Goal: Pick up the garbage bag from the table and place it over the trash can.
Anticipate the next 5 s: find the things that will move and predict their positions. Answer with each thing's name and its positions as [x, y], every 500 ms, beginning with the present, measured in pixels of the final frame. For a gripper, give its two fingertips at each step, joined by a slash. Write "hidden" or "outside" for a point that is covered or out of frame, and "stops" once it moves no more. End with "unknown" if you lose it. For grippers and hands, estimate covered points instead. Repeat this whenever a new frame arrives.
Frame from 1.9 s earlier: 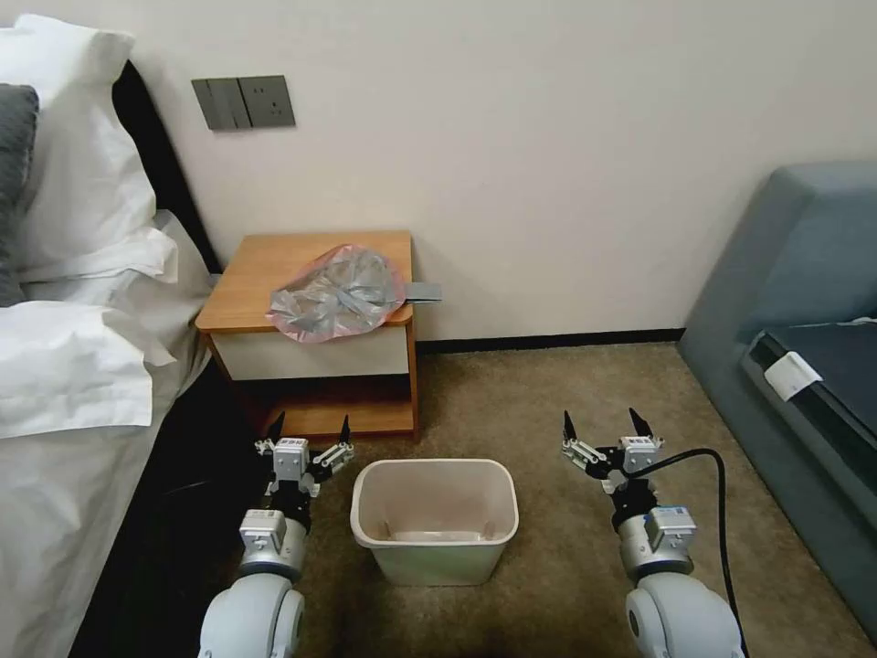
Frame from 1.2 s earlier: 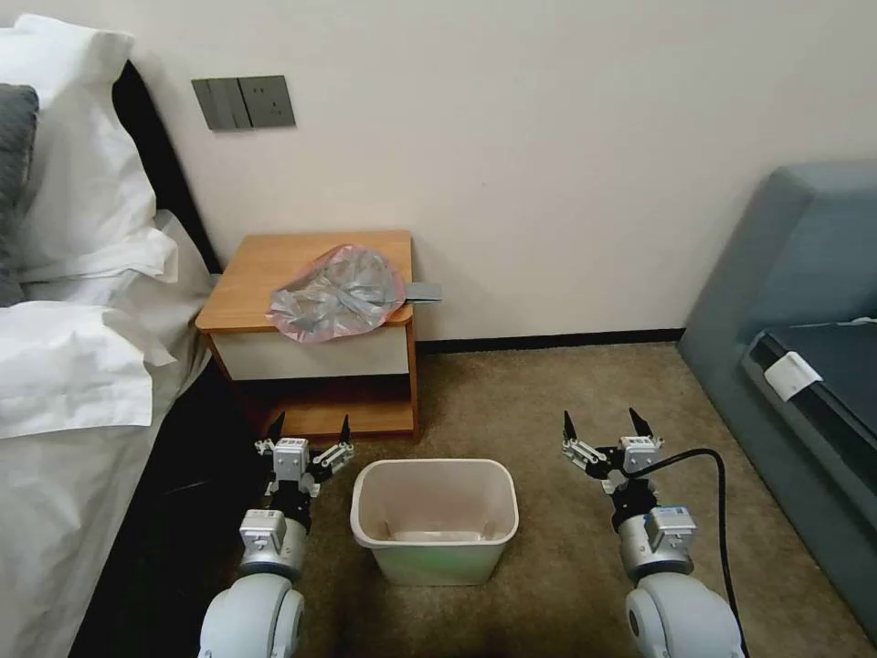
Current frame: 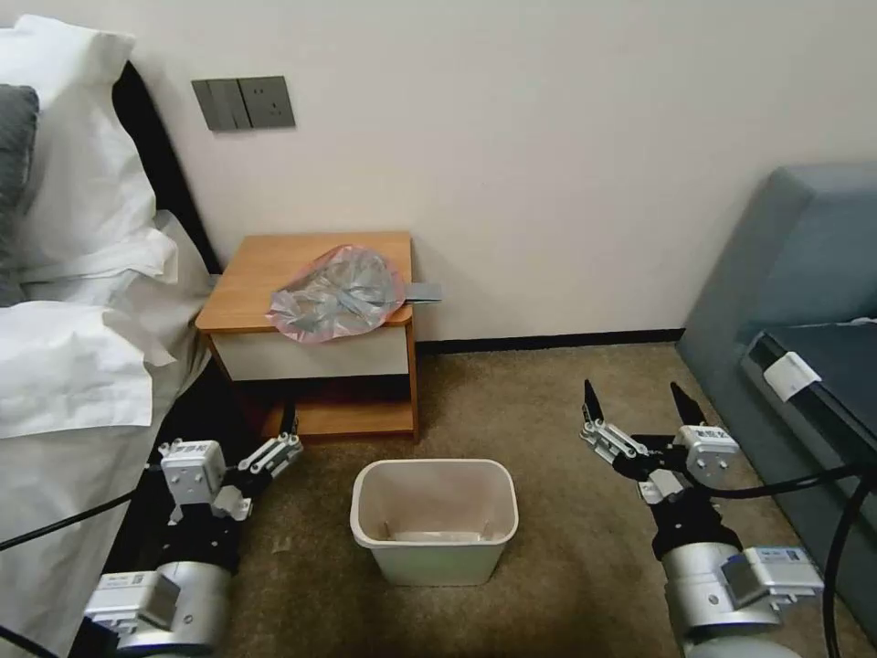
gray garbage bag with pink rim: [343, 293] [343, 293] [343, 293] [343, 293] [343, 293] [343, 293] [343, 293] [343, 294] [343, 297] [340, 337] [337, 389]
robot's left gripper: [206, 400]/[292, 394] [198, 399]/[286, 393] [197, 406]/[284, 400] [208, 416]/[290, 408] [197, 442]/[282, 433] [194, 465]/[278, 455] [195, 474]/[280, 464] [194, 476]/[279, 467] [198, 473]/[283, 465] [208, 461]/[292, 455] [210, 453]/[293, 448]
robot's right gripper: [671, 388]/[587, 385] [644, 390]/[571, 381] [586, 384]/[537, 367] [527, 361]/[514, 323] [468, 338]/[468, 295] [448, 328]/[446, 288] [430, 311]/[424, 275] [421, 296]/[418, 282] [421, 292]/[421, 291] [428, 325]/[428, 325] [418, 369]/[418, 369]

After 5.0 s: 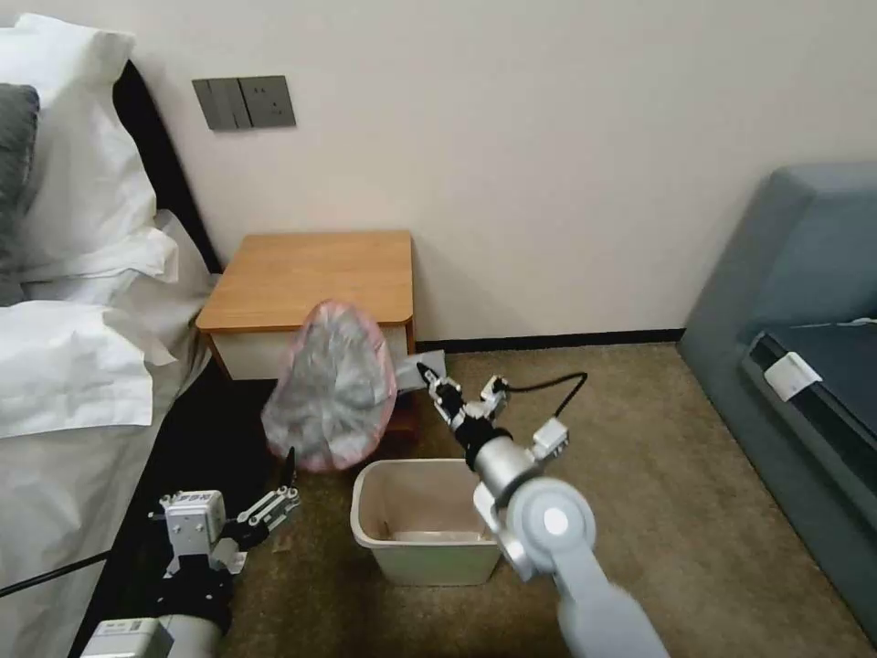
gray garbage bag with pink rim: [337, 389] [363, 465] [363, 492] [362, 495] [363, 495] [377, 491] stops
robot's left gripper: [210, 453]/[293, 448] [208, 447]/[291, 441] [207, 440]/[291, 433] [203, 435]/[288, 427] [202, 426]/[288, 419] [210, 420]/[294, 415] [267, 417]/[345, 420] [304, 454]/[376, 461] [332, 469]/[391, 476] [322, 481]/[379, 483] [314, 482]/[369, 483]
robot's right gripper: [418, 369]/[418, 369] [427, 430]/[427, 430] [441, 458]/[441, 458] [462, 487]/[444, 468] [485, 504]/[448, 462] [503, 497]/[465, 453] [540, 479]/[500, 438] [558, 463]/[518, 423] [553, 467]/[514, 427] [561, 466]/[521, 425] [566, 467]/[527, 427]

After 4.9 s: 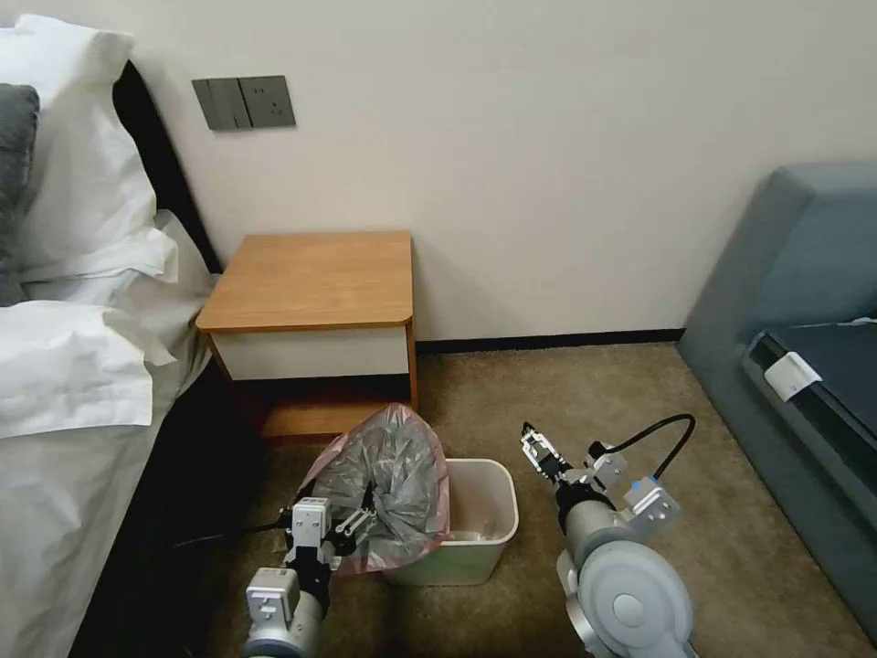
gray garbage bag with pink rim: [377, 491] [378, 491] [381, 491] [389, 492] [397, 494] [395, 495] [394, 494] [393, 492] [396, 489] stops
robot's left gripper: [315, 482]/[371, 483] [312, 486]/[366, 486] [319, 489]/[365, 487] [329, 489]/[376, 487] [352, 491]/[397, 490] [333, 484]/[379, 482] [336, 488]/[376, 485] [336, 488]/[379, 484] [342, 481]/[380, 478] [345, 486]/[382, 483] [353, 490]/[377, 488]
robot's right gripper: [565, 467]/[526, 426] [569, 468]/[529, 428] [564, 471]/[524, 431] [566, 473]/[525, 433] [572, 474]/[531, 433] [567, 474]/[526, 434] [566, 477]/[526, 436] [566, 480]/[525, 440] stops

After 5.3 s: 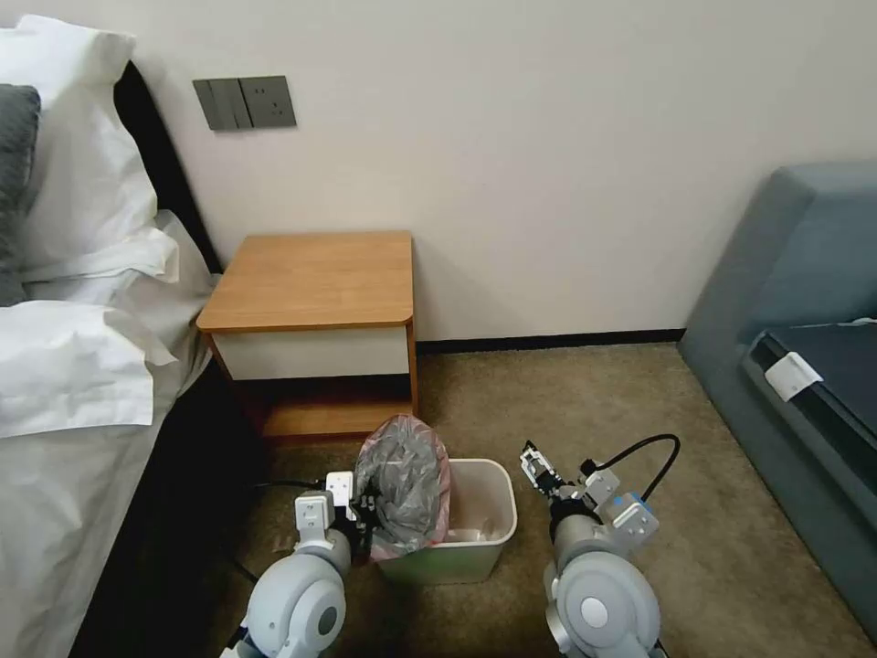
gray garbage bag with pink rim: [399, 487] [394, 485] [378, 465] [373, 465] [373, 467] [373, 470] [370, 477] [369, 483] [367, 484] [363, 485] [360, 485]
white plastic trash can: [434, 520] [431, 506] [417, 478] [411, 476] [413, 477] [414, 479] [410, 481] [395, 477] [384, 471] [378, 466] [373, 462]
robot's left gripper: [363, 492]/[370, 492] [359, 469]/[362, 468] [342, 445]/[346, 444] [335, 442]/[339, 442] [334, 440]/[337, 440] [336, 443]/[339, 443] [333, 447]/[336, 447] [318, 453]/[321, 452] [305, 450]/[308, 450] [302, 450]/[306, 449] [294, 440]/[297, 440]
robot's right gripper: [569, 484]/[529, 444] [559, 437]/[513, 406] [453, 454]/[397, 462] [427, 454]/[370, 466] [431, 449]/[375, 459] [410, 444]/[378, 451] [396, 452]/[394, 452] [414, 446]/[414, 446] [440, 425]/[440, 425] [459, 422]/[431, 430] [472, 434]/[418, 477]

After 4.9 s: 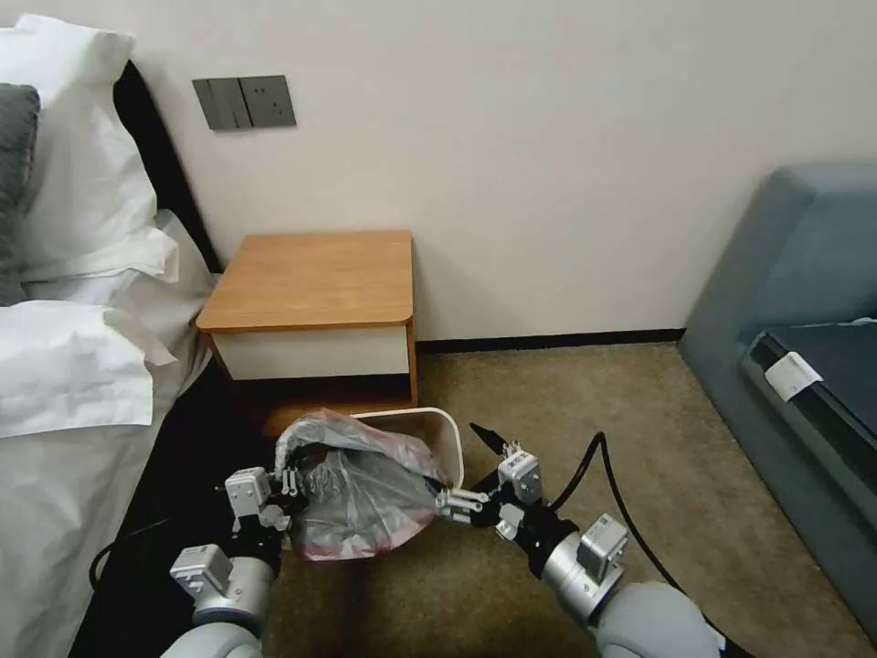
gray garbage bag with pink rim: [359, 485] [364, 483] [366, 481] [364, 483] [380, 467] [391, 455] [386, 453] [382, 453] [380, 455] [383, 447] [385, 438]
white plastic trash can: [373, 462] [375, 462] [377, 461] [377, 462] [384, 468] [390, 470] [385, 456] [383, 454] [381, 459] [383, 451] [385, 442]
robot's left gripper: [294, 441]/[297, 440] [298, 441]/[301, 440] [299, 439]/[303, 438] [299, 439]/[303, 439] [309, 442]/[312, 442] [310, 435]/[314, 434] [312, 437]/[314, 436] [313, 428]/[315, 427] [311, 421]/[314, 419] [317, 425]/[320, 424] [312, 419]/[314, 418]
robot's right gripper: [472, 429]/[420, 464] [474, 420]/[418, 460] [443, 444]/[417, 463] [433, 444]/[432, 444] [461, 391]/[460, 392] [481, 404]/[481, 404] [474, 419]/[474, 419] [488, 427]/[469, 430] [506, 444]/[465, 456] [540, 414]/[495, 411] [539, 422]/[489, 416]

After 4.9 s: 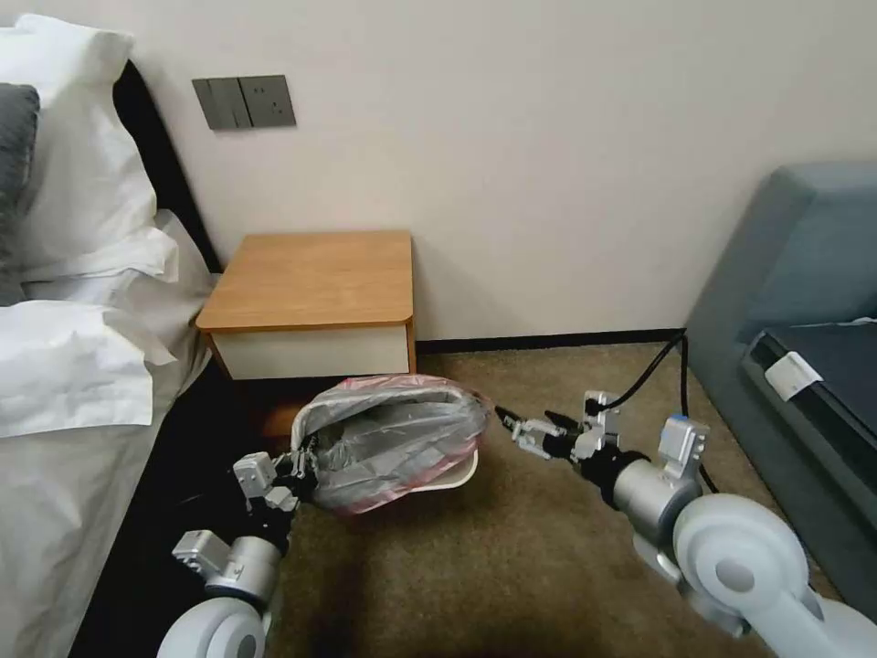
gray garbage bag with pink rim: [385, 440] [383, 431] [383, 424] [385, 422] stops
white plastic trash can: [385, 444] [383, 434] [381, 427] [383, 426] [384, 424] [384, 423] [383, 421] stops
robot's left gripper: [313, 420]/[315, 419] [309, 416]/[312, 416] [304, 400]/[307, 399] stops
robot's right gripper: [545, 418]/[496, 413] [496, 451]/[454, 422] [464, 464]/[428, 421] [466, 458]/[427, 421] [453, 446]/[417, 419] [436, 436]/[421, 427] [431, 441]/[431, 441] [449, 479]/[449, 479] [455, 461]/[447, 457] [479, 450]/[447, 426] [488, 464]/[446, 430]

